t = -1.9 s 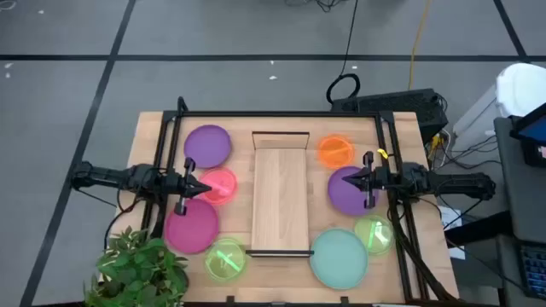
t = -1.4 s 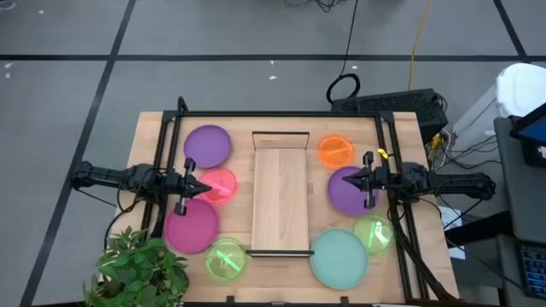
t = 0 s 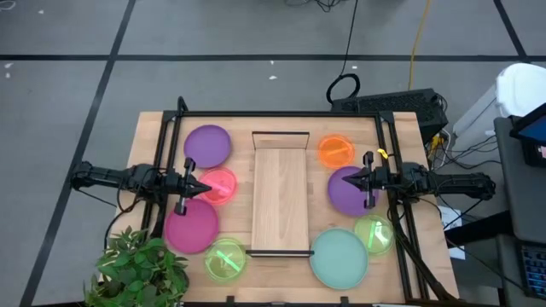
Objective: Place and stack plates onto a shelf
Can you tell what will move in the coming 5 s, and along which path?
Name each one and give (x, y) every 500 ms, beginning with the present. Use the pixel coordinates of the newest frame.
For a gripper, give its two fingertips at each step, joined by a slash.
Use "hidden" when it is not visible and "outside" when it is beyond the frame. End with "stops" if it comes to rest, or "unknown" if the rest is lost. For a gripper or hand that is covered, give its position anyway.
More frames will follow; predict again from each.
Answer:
robot's left gripper: (212, 189)/(212, 189) (212, 189)/(212, 189) (212, 189)/(212, 189) (212, 189)/(212, 189) (212, 189)/(212, 189) (212, 189)/(212, 189) (211, 188)/(211, 188) (211, 188)/(211, 188) (211, 188)/(211, 188) (212, 186)/(212, 186) (210, 177)/(210, 177)
robot's right gripper: (341, 180)/(341, 180) (341, 180)/(341, 180) (341, 180)/(341, 180) (341, 180)/(341, 180) (341, 180)/(341, 180) (342, 179)/(342, 179) (346, 170)/(346, 170) (343, 161)/(343, 161) (334, 162)/(334, 162) (335, 164)/(335, 164) (333, 168)/(333, 168)

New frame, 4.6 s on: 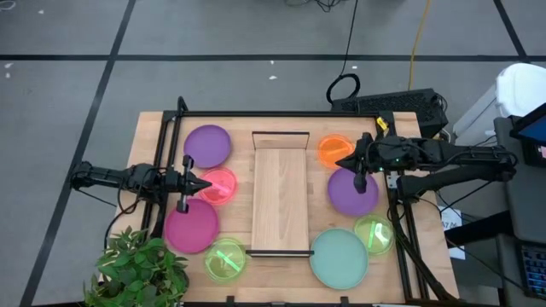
robot's left gripper: (212, 185)/(212, 185) (209, 175)/(209, 175) (214, 172)/(214, 172) (223, 171)/(223, 171) (231, 171)/(231, 171) (236, 169)/(236, 169) stops
robot's right gripper: (335, 163)/(335, 163) (332, 170)/(332, 170) (335, 176)/(335, 176) (337, 179)/(337, 179) (337, 189)/(337, 189) (333, 193)/(333, 193) (335, 195)/(335, 195) (329, 196)/(331, 194) (328, 198)/(333, 193) (328, 200)/(333, 195) (333, 200)/(338, 195)

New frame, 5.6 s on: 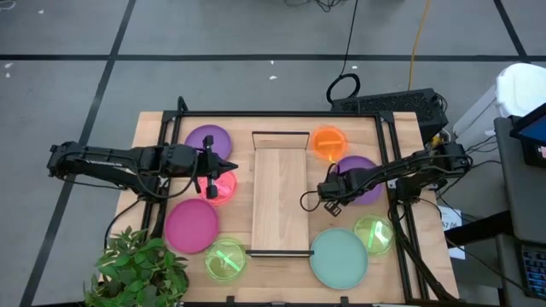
purple plate: (357, 180) (352, 181) (347, 181) (333, 180) (317, 178) (300, 177) (286, 181) (284, 183) (284, 183) (284, 185) (281, 195)
robot's left gripper: (238, 166)/(238, 166) (238, 166)/(238, 166) (238, 166)/(238, 166) (238, 166)/(238, 166) (238, 167)/(238, 167) (238, 171)/(238, 172) (246, 180)/(246, 185) (254, 183)/(254, 188) (251, 192)/(248, 207) (247, 200)/(242, 215) (258, 206)/(254, 214)
robot's right gripper: (341, 197)/(342, 197) (335, 200)/(335, 199) (337, 199)/(337, 199) (331, 197)/(331, 197) (319, 199)/(319, 199) (309, 202)/(309, 202) (302, 204)/(302, 204) (302, 204)/(302, 204) (302, 205)/(302, 204) (302, 206)/(302, 206) (303, 215)/(303, 215)

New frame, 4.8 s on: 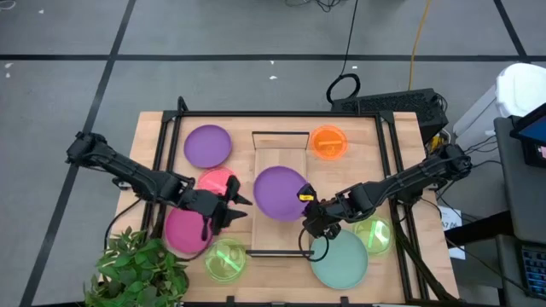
purple plate: (281, 194) (282, 197) (279, 201) (278, 198) (279, 201) (281, 217) (280, 223) (281, 228) stops
robot's left gripper: (253, 204)/(248, 213) (261, 201)/(256, 209) (261, 207)/(258, 210) (260, 208)/(258, 210) (258, 217)/(257, 219) (259, 231)/(258, 232) (257, 237)/(256, 238) (260, 243)/(259, 244) (262, 241)/(257, 245) (262, 237)/(257, 242) (256, 232)/(252, 237)

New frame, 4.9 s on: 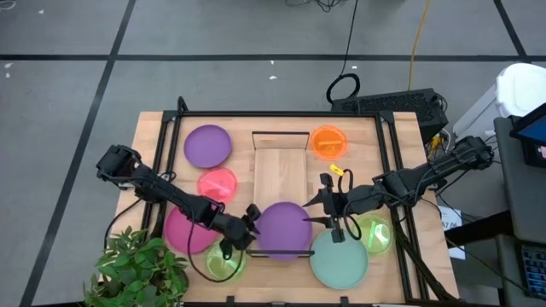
robot's left gripper: (258, 233)/(254, 238) (257, 230)/(253, 235) (258, 227)/(255, 232) (255, 225)/(252, 230) (252, 223)/(249, 229) (252, 213)/(250, 220) (251, 212)/(250, 220) (251, 212)/(249, 219) (254, 204)/(254, 211) (253, 204)/(253, 211) (250, 203)/(250, 210)
robot's right gripper: (304, 218)/(302, 207) (304, 218)/(302, 207) (304, 218)/(302, 207) (304, 218)/(302, 207) (308, 212)/(308, 202) (318, 201)/(320, 191) (322, 184)/(325, 175) (323, 166)/(326, 158) (329, 169)/(331, 161) (325, 162)/(327, 154) (326, 164)/(327, 156)

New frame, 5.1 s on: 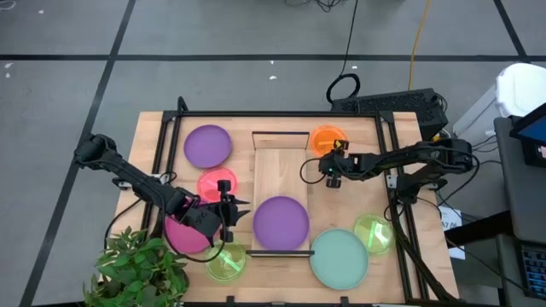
robot's left gripper: (250, 203)/(250, 210) (240, 190)/(241, 197) (231, 189)/(233, 195) (231, 191)/(233, 196) (233, 190)/(236, 196) (234, 191)/(238, 197) (226, 187)/(230, 193) (222, 186)/(226, 192) (223, 187)/(225, 190) stops

